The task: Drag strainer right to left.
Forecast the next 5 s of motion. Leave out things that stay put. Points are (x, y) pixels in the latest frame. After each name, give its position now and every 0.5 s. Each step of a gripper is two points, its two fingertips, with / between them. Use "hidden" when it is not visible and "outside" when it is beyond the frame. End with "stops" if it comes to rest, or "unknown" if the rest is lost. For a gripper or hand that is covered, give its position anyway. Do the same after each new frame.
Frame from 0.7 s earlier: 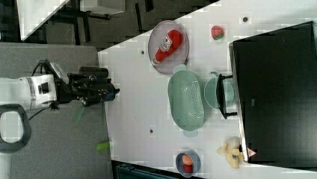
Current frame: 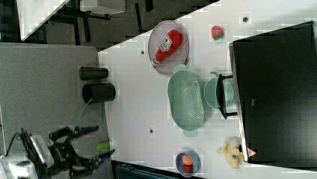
green oval strainer: (186, 100) (186, 100) (186, 100) (185, 101) (181, 101) (177, 102) (170, 103) (158, 105) (147, 107) (139, 108) (131, 109)
black robot gripper: (99, 128)/(115, 150) (152, 110)/(161, 130) (181, 101)/(186, 121) (185, 97)/(188, 117) (180, 98)/(182, 117) (174, 98)/(177, 117) (167, 100)/(169, 118) (154, 103)/(156, 120) (145, 104)/(146, 121) (139, 105)/(140, 121) (133, 105)/(134, 121)

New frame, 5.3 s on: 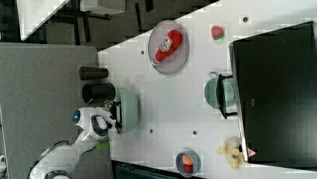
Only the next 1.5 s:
green oval strainer: (127, 110) (129, 110) (131, 110) (133, 111)
black robot gripper: (130, 105)/(131, 121) (120, 98)/(128, 116) (111, 91)/(126, 111) (102, 83)/(124, 106)

